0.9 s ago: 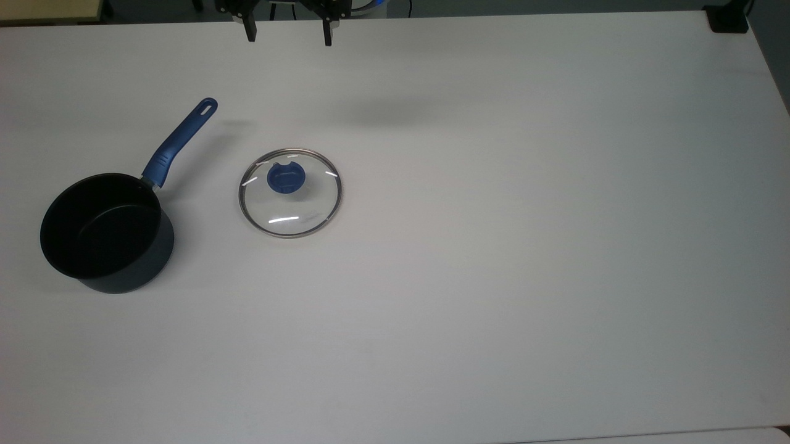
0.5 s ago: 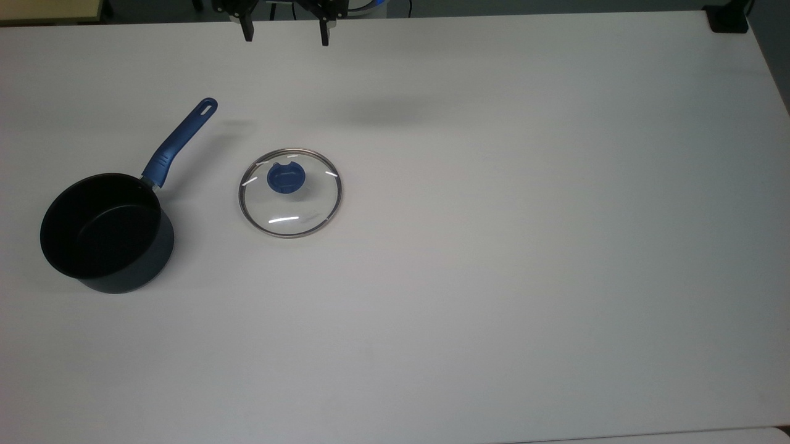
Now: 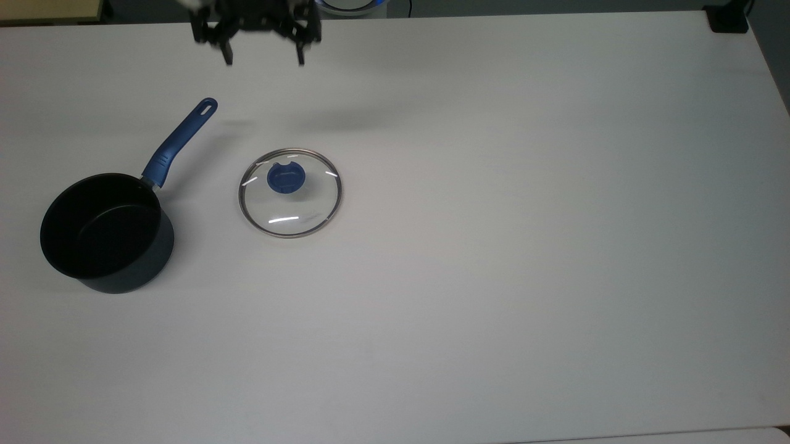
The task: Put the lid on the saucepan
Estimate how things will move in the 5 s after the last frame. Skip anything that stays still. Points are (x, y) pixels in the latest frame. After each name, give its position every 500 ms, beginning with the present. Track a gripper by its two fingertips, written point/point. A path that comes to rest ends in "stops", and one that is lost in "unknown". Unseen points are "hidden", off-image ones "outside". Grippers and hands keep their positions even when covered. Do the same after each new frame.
glass lid with blue knob: (290, 192) (290, 192) (291, 192) (288, 195) (216, 204) (125, 217) (97, 224) stops
gripper: (233, 60)/(299, 61) (251, 140)/(305, 150) (269, 178)/(319, 187) (265, 184)/(299, 191) (187, 184)/(229, 192) (86, 202)/(129, 210) (62, 210)/(105, 219) (66, 209)/(109, 216) (48, 200)/(115, 213) (94, 111)/(161, 134) (221, 25)/(288, 42)

